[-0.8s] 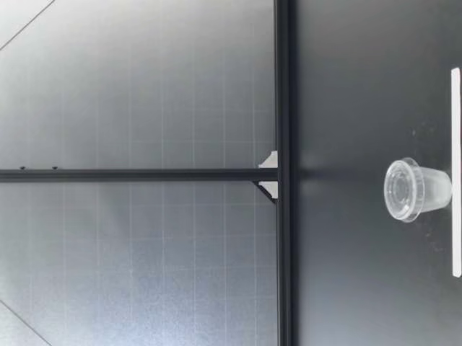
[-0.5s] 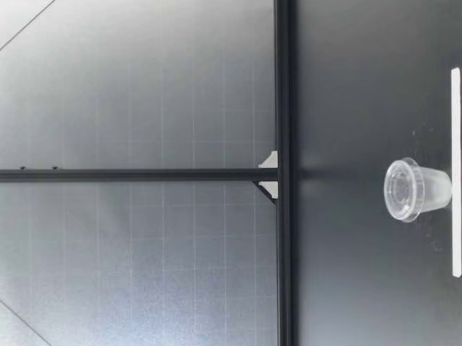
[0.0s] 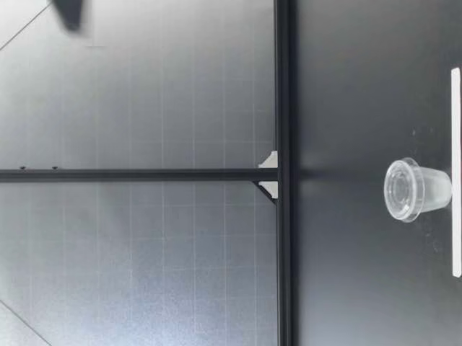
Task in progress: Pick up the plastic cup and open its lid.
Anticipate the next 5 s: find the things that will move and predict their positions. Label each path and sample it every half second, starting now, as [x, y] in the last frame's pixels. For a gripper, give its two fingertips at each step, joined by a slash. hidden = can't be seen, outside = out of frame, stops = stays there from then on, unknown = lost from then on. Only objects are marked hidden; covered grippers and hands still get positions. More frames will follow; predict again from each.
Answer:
clear plastic cup: [423, 190] [423, 190] [423, 190] [423, 190] [421, 191] [419, 192] [418, 194] [415, 197] [319, 196] [210, 195] [170, 197]
clear plastic lid: [403, 190] [403, 190] [403, 190] [403, 190] [402, 190] [411, 178] [412, 179] [409, 181] [306, 183] [190, 188] [149, 192]
robot's left gripper: outside [291, 323]/outside [362, 251]/[399, 265] [383, 228]/[424, 238] [397, 210]/[440, 218] [396, 198]/[439, 204] [403, 187]/[447, 191] [411, 186]/[435, 187] [292, 192]/[303, 195] [220, 189]/[217, 192] [176, 193]/[167, 198]
robot's right gripper: [58, 21]/[58, 21] [188, 125]/[188, 125] [264, 153]/[264, 153] [323, 169]/[323, 169] [359, 162]/[359, 162] [386, 154]/[386, 154] [392, 158]/[392, 158] [391, 152]/[391, 152] [151, 108]/[151, 108] [187, 100]/[133, 118] [177, 135]/[110, 134]

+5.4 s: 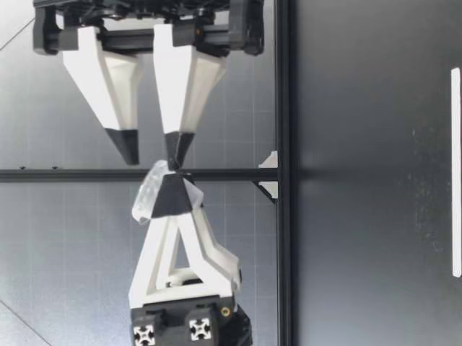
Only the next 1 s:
clear plastic cup: [173, 195] [199, 199] [201, 230]
clear plastic lid: [151, 191] [178, 185] [182, 215]
robot's left gripper: [185, 190]/[177, 195] [210, 194]/[206, 200] [214, 223]/[216, 231]
robot's right gripper: [165, 152]/[98, 147] [140, 116]/[84, 110] [173, 111]/[170, 112]

